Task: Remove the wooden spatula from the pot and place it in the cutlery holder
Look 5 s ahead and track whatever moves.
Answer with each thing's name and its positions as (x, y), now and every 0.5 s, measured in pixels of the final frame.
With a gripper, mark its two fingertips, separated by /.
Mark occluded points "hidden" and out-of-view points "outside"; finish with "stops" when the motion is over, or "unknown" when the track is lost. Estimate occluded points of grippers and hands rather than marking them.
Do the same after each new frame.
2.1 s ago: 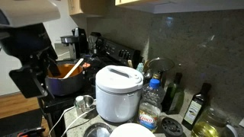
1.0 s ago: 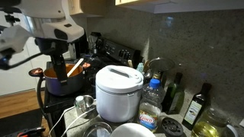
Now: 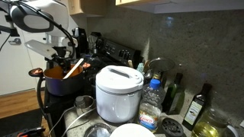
gripper: (64, 75)/(52, 69) (65, 75)/(52, 69) (69, 69)/(56, 65) (73, 67)/(61, 64) (77, 68)/(66, 64) (78, 68)/(67, 65) (76, 69)/(67, 66) (73, 69)/(70, 68) (73, 69)/(70, 68) (76, 69)/(66, 67) (75, 71)/(64, 68)

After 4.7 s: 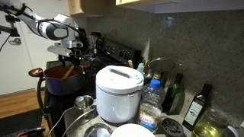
wooden spatula: (68, 72) (68, 72) (67, 72) (68, 69) (69, 66) (75, 59) (86, 49) (98, 40) (103, 40) (102, 45) (101, 48)
gripper: (76, 70)/(65, 67) (74, 71)/(64, 69) (71, 72)/(67, 71) (70, 71)/(67, 71) (72, 66)/(70, 65) (79, 55)/(77, 54) (90, 46)/(87, 45) (101, 36)/(98, 36) (104, 37)/(102, 38) (103, 40)/(100, 41) (101, 44)/(99, 45)

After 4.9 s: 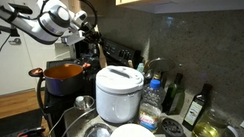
wooden spatula: (100, 48) (104, 44) (109, 40) (116, 38) (122, 40) (125, 42) (128, 46) (132, 48) (136, 47) (138, 50) (138, 54)
gripper: (101, 44)/(99, 45) (103, 43)/(101, 44) (109, 36)/(107, 37) (118, 36)/(116, 37) (121, 38)/(119, 39) (126, 37)/(124, 38) (127, 42)/(125, 43) (133, 48)/(131, 48) (136, 43)/(134, 43) (140, 48)/(137, 47) (141, 52)/(138, 52)

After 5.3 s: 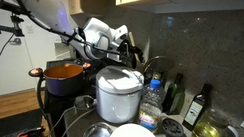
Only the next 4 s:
wooden spatula: (136, 55) (135, 58) (135, 59) (134, 59) (131, 60) (126, 62) stops
gripper: (142, 54)/(136, 53) (143, 55)/(134, 54) (142, 52)/(132, 51) (138, 49)/(129, 47) (131, 52)/(122, 50) (124, 56)/(116, 55) (125, 58)/(117, 56) (121, 58)/(112, 55) (117, 58)/(108, 55)

